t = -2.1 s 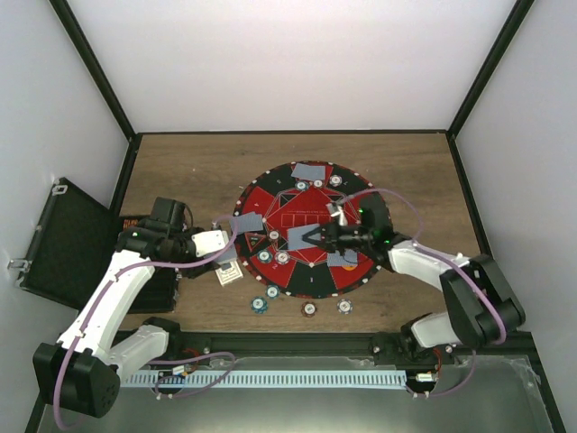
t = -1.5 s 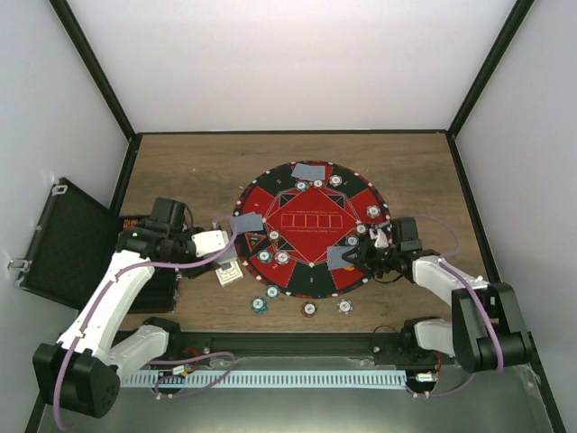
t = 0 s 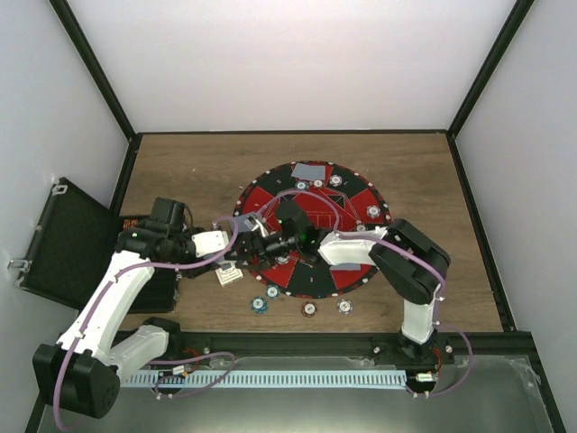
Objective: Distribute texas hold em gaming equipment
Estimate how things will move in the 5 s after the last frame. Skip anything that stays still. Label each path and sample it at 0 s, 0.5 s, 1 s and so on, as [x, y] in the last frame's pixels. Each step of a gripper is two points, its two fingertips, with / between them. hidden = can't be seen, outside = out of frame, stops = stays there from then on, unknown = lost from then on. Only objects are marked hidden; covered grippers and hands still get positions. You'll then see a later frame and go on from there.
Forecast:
red number playing card: [223, 253] [224, 252] [231, 251] [235, 246] [250, 222] [265, 197] [288, 176] hidden [290, 219] stops
robot's right gripper: [226, 257]/[236, 265] [218, 254]/[227, 263] [237, 248]/[242, 254] [246, 246]/[246, 247] [247, 246]/[247, 246] [259, 232]/[259, 232] [295, 176]/[295, 176] [289, 192]/[289, 192] [292, 222]/[292, 222] [292, 241]/[300, 224] [292, 184]/[325, 171]

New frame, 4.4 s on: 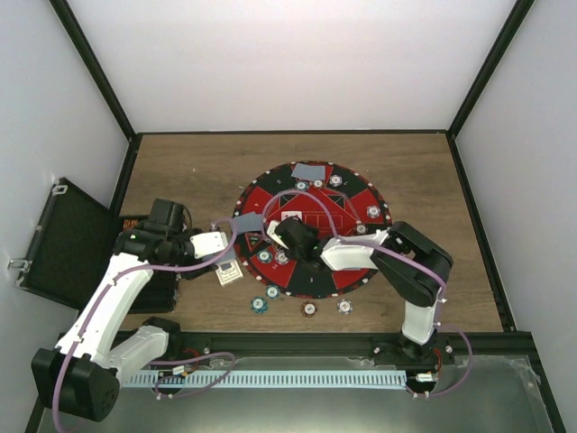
robot's right gripper: [293, 240]/[298, 227] [285, 202]/[315, 182] [278, 191]/[300, 188] [240, 237]/[255, 242] [230, 241]/[242, 249] [217, 251]/[227, 260] [216, 251]/[224, 259] [230, 248]/[233, 253] stops

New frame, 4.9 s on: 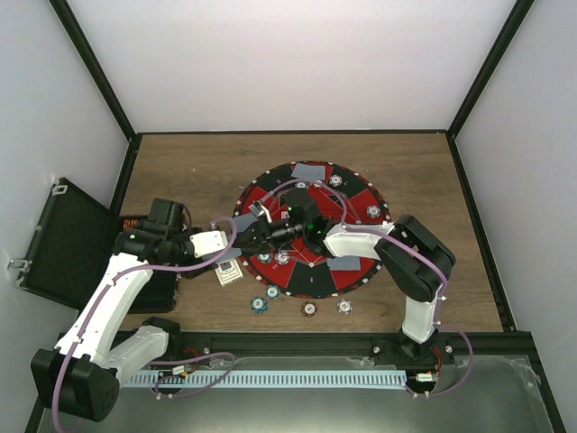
black number playing card: [227, 250] [243, 228] [280, 195] hidden [300, 221] hidden [301, 226] hidden hidden hidden [301, 226]
robot's right gripper: [233, 246]/[234, 248] [242, 242]/[242, 242] [286, 197]/[286, 197] [298, 205]/[298, 205] [303, 222]/[303, 221] [291, 239]/[307, 216] [301, 177]/[332, 172] [250, 232]/[266, 237] [232, 251]/[245, 260] [219, 252]/[229, 261] [211, 254]/[220, 263]

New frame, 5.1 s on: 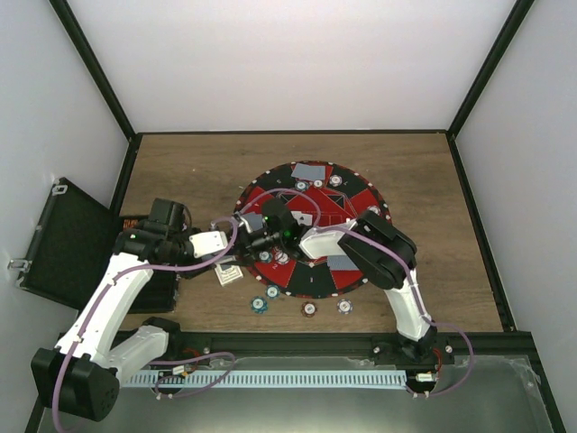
picture playing card: [221, 251] [232, 247] [239, 244] hidden hidden hidden hidden hidden [316, 226] stops
robot's right gripper: [214, 253]/[222, 261] [228, 247]/[232, 251] [236, 242]/[236, 243] [253, 230]/[253, 230] [306, 198]/[306, 198] [314, 214]/[314, 214] [306, 230]/[320, 214] [295, 222]/[323, 204] [291, 233]/[317, 232] [245, 244]/[262, 249] [228, 251]/[242, 258]

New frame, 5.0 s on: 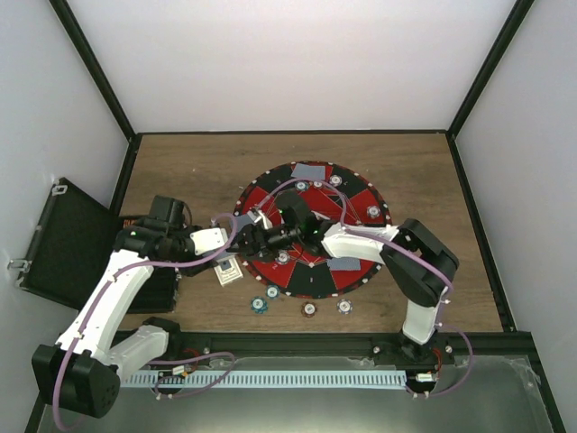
blue-backed playing card: [225, 248] [225, 248] [235, 245] [247, 236] [274, 222] [304, 213] [333, 205] [334, 207] hidden [334, 207] [334, 207]
robot's right gripper: [227, 250]/[241, 257] [219, 250]/[231, 257] [233, 244]/[237, 247] [241, 236]/[241, 236] [297, 203]/[297, 203] [331, 201]/[331, 201] [333, 202]/[342, 208] [330, 189]/[351, 198] [253, 232]/[269, 240] [222, 252]/[235, 260] [217, 250]/[228, 258]

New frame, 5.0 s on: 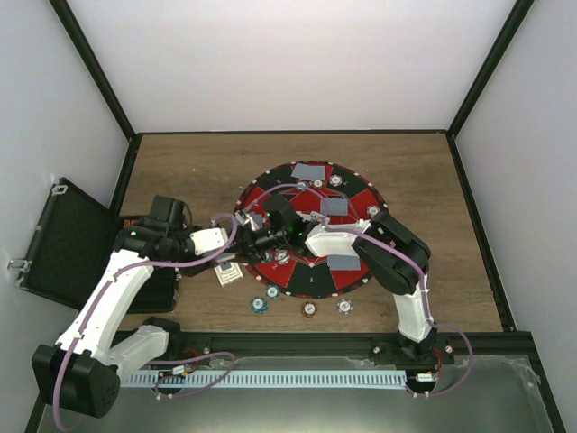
deck of blue-backed cards: [222, 249] [222, 249] [219, 258] [216, 268] [213, 278] [213, 280] [215, 281] [218, 287] [222, 293] stops
blue-backed playing card: [222, 249] [231, 246] [263, 237] [299, 227] [333, 217] stops
robot's left gripper: [210, 244]/[216, 264] [210, 244]/[216, 264] [210, 244]/[216, 265] [209, 253]/[214, 273] [204, 272]/[209, 291] [205, 274]/[209, 293] [208, 271]/[212, 290] [213, 266]/[217, 284] [217, 287]/[217, 306] [218, 277]/[218, 309] [217, 264]/[219, 298]
robot's right gripper: [217, 250]/[228, 258] [231, 244]/[236, 248] [244, 239]/[244, 239] [312, 205]/[312, 205] [331, 219]/[331, 219] [332, 214]/[343, 222] [335, 200]/[352, 210] [336, 202]/[352, 212] [336, 207]/[352, 217] [335, 204]/[353, 215] [340, 201]/[365, 213]

